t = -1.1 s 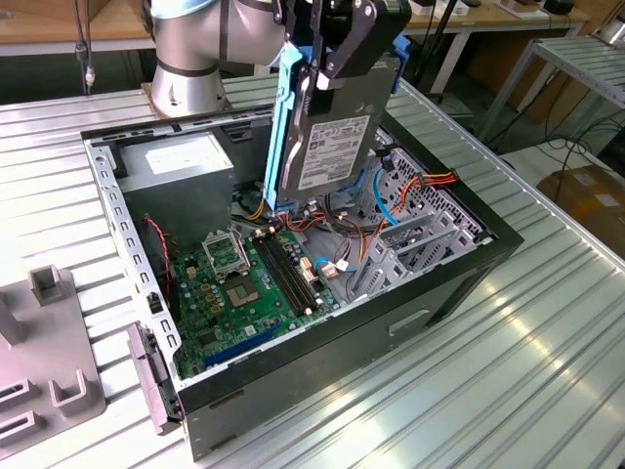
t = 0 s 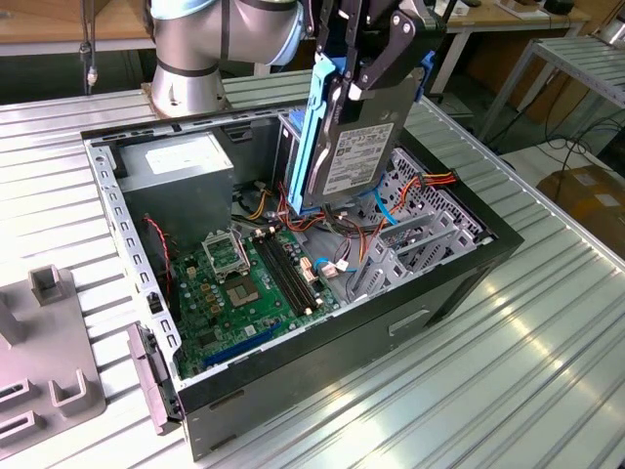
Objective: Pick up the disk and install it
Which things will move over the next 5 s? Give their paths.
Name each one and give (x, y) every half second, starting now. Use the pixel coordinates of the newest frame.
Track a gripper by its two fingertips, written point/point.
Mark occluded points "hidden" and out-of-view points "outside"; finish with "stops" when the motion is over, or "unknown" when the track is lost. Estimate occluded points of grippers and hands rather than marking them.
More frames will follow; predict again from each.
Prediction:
hard disk in blue caddy: (356, 134) (359, 136) (362, 138) (365, 140) (368, 143) (372, 147) (379, 153) (385, 157) (395, 158) (409, 156) (424, 153)
gripper: (333, 103)/(350, 121) (338, 109)/(356, 127) (340, 111)/(358, 129) (340, 111)/(358, 129) (341, 111)/(359, 130) (344, 115)/(362, 133) (351, 122)/(369, 141) (355, 125)/(373, 145) (367, 125)/(386, 145) (386, 122)/(405, 140) (407, 119)/(426, 137)

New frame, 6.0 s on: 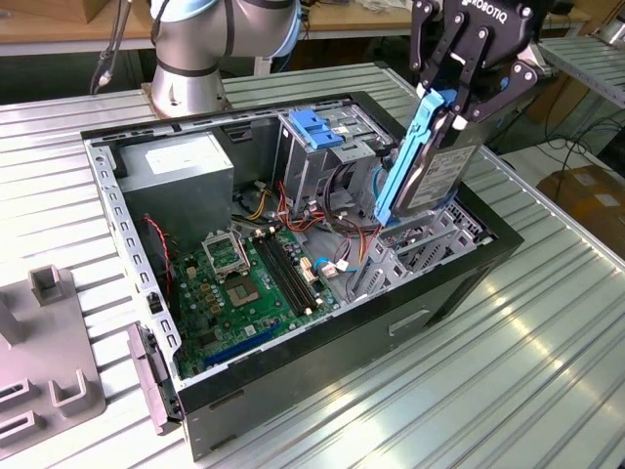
hard disk in blue caddy: (439, 156) (442, 161) (442, 166) (441, 170) (443, 176) (444, 180) (444, 183) stops
gripper: (425, 123)/(443, 140) (428, 128)/(446, 145) (428, 131)/(446, 147) (427, 137)/(445, 154) (429, 143)/(447, 160) (431, 148)/(448, 164) (431, 151)/(448, 168) (430, 154)/(447, 171) stops

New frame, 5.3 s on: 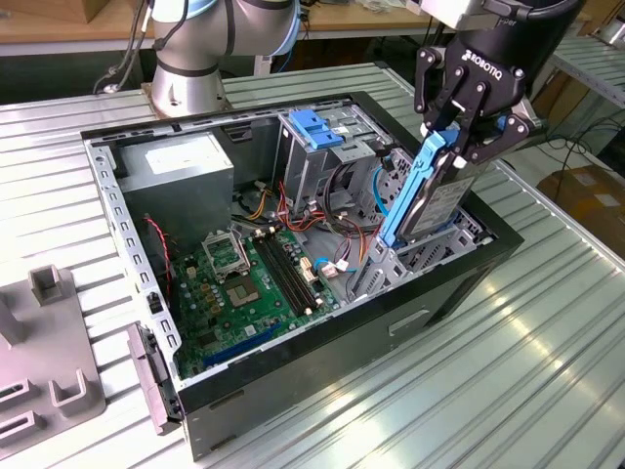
hard disk in blue caddy: (441, 188) (441, 189) (440, 190) (427, 214) (406, 252) (401, 260) stops
gripper: (428, 157)/(445, 174) (428, 159)/(445, 175) (427, 161)/(443, 178) (426, 162)/(443, 178) (424, 159)/(446, 180) (424, 159)/(446, 180) (429, 165)/(440, 176) (434, 170)/(434, 170) stops

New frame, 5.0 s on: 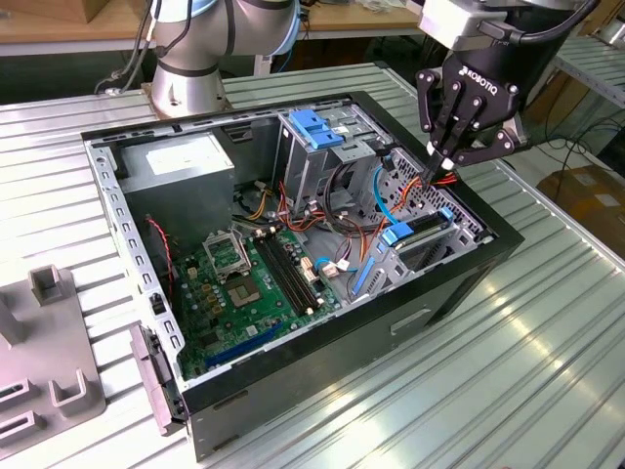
gripper: (435, 175)/(435, 175) (433, 180)/(433, 180) (431, 184)/(431, 184) (427, 191)/(427, 191) (424, 198)/(424, 198) (424, 201)/(424, 201) (424, 201)/(424, 201) (423, 201)/(424, 202) (423, 204)/(424, 204) (425, 206)/(425, 206) (425, 211)/(425, 212)

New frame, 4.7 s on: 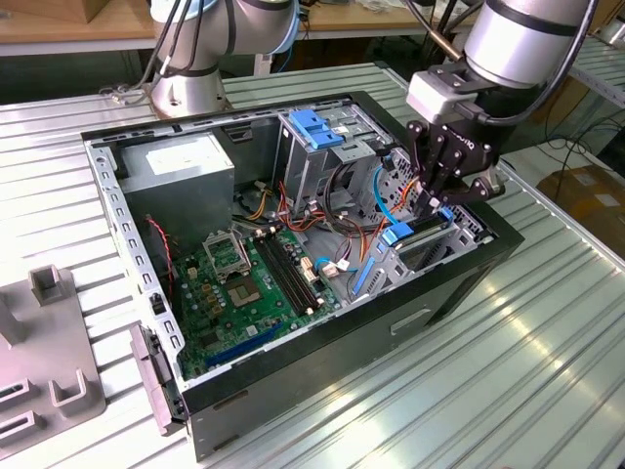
gripper: (426, 208)/(426, 208) (424, 215)/(424, 215) (421, 220)/(422, 220) (421, 222)/(421, 222) (423, 218)/(424, 218) (424, 218)/(424, 218) (424, 218)/(424, 218) (424, 218)/(424, 218) (430, 210)/(430, 210) (436, 204)/(436, 204) (437, 202)/(437, 202)

